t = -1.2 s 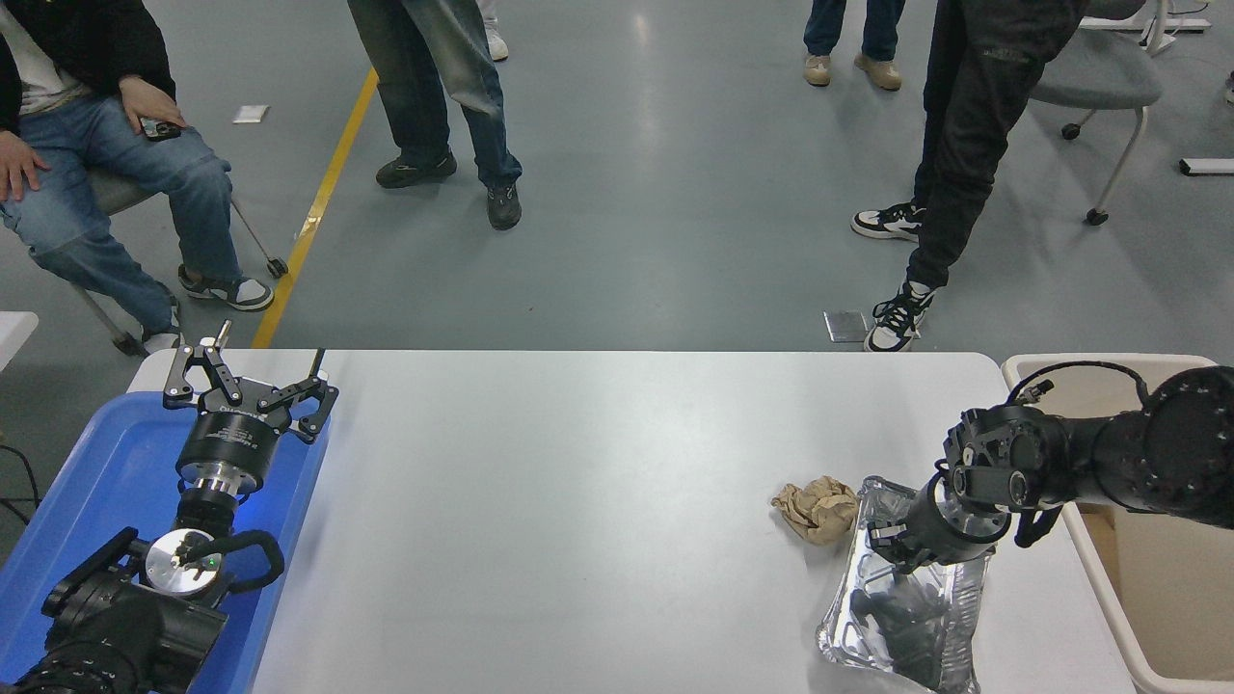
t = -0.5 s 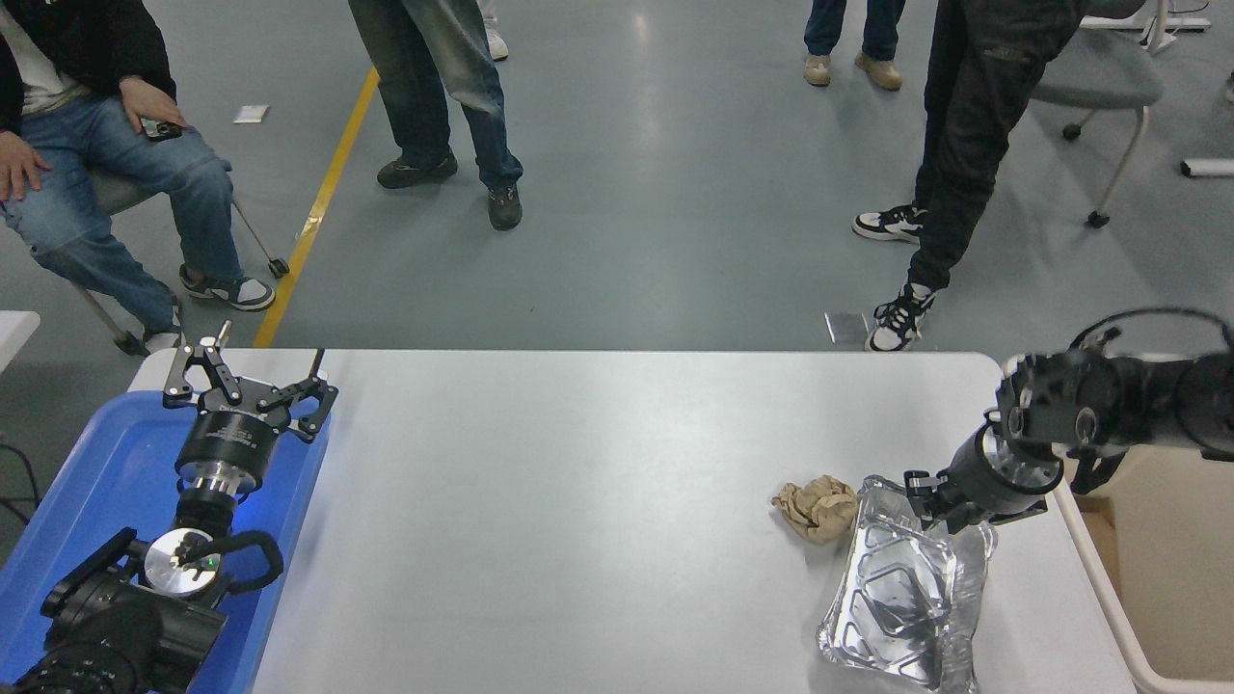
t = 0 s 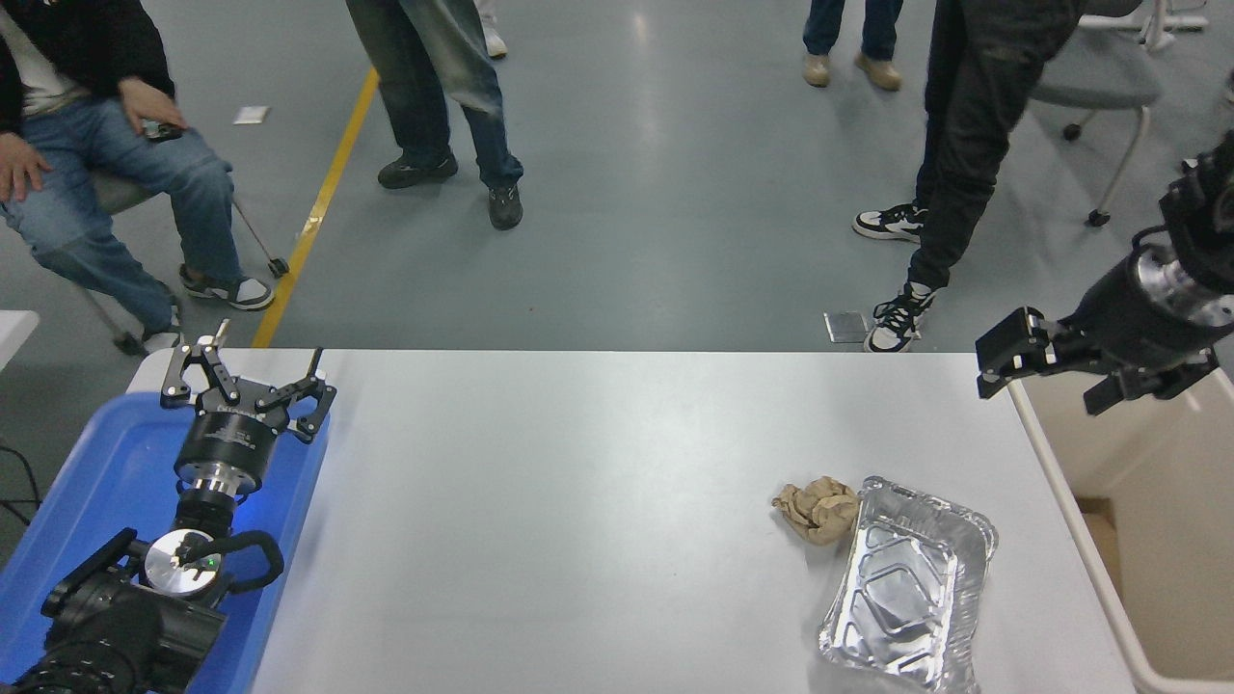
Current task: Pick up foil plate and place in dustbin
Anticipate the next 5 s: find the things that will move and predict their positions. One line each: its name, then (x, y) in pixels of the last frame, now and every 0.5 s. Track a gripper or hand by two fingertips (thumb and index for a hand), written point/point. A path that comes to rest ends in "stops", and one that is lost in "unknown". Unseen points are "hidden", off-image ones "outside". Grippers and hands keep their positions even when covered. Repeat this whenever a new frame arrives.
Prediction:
aluminium foil tray: (906, 584) (906, 584) (906, 584) (906, 584) (906, 584) (906, 584) (904, 589) (947, 546) (1024, 448) (1104, 268) (1180, 290)
right gripper: (983, 389)/(1091, 407) (993, 234)/(1113, 248) (983, 270)/(1107, 282) (976, 434)/(1088, 456) (954, 554)/(1048, 580) (936, 594)/(1003, 616) (941, 599)/(966, 617) (994, 545)/(1003, 564) (1082, 441)/(1090, 460) (1173, 260)/(1183, 277) outside

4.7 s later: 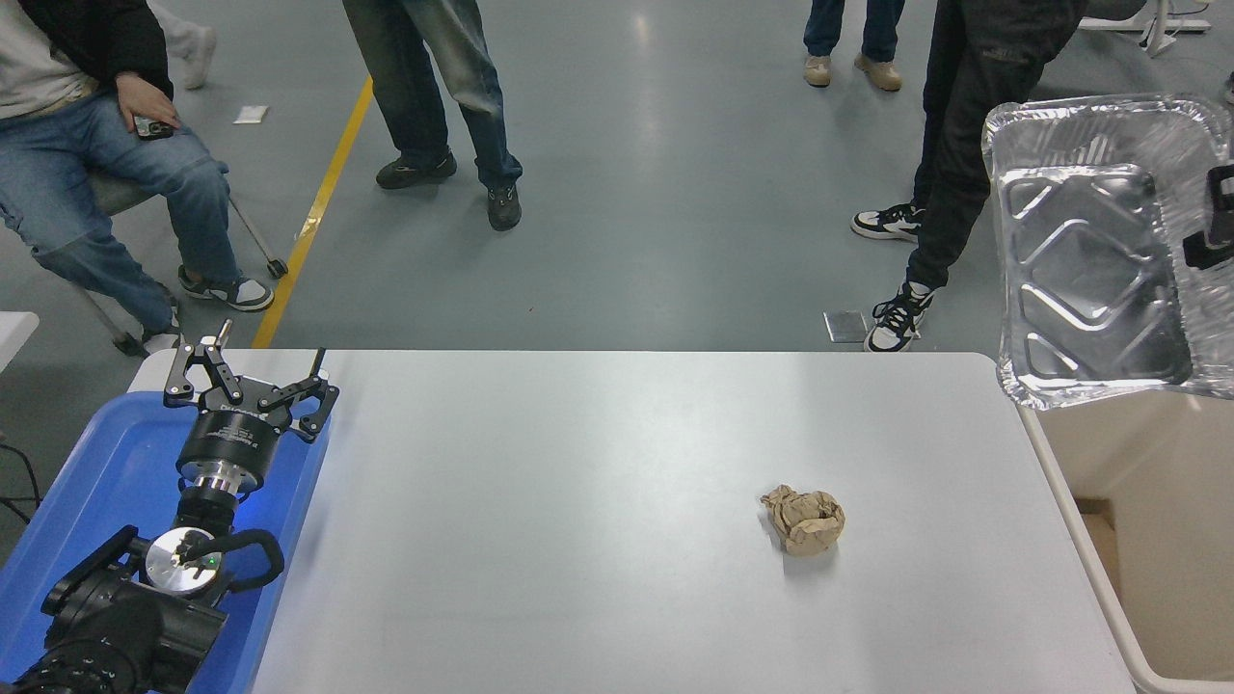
aluminium foil tray: (1120, 253) (1221, 315) (1222, 252) (1206, 425) (1201, 494) (1196, 486) (1141, 560) hidden hidden hidden hidden
right gripper: (1188, 247)/(1197, 264) outside outside (1226, 495)/(1228, 509) (1224, 490)/(1226, 503) (1219, 486)/(1221, 499) (1215, 487)/(1230, 507) (1164, 472)/(1232, 498) (1041, 423)/(1131, 444) (925, 375)/(1025, 386) (856, 347)/(962, 351)
right hand: (131, 131)/(170, 129) (116, 122)/(152, 122) (97, 127)/(135, 129) (88, 125)/(127, 128) (127, 108)/(162, 112) (116, 112)/(154, 114) stops

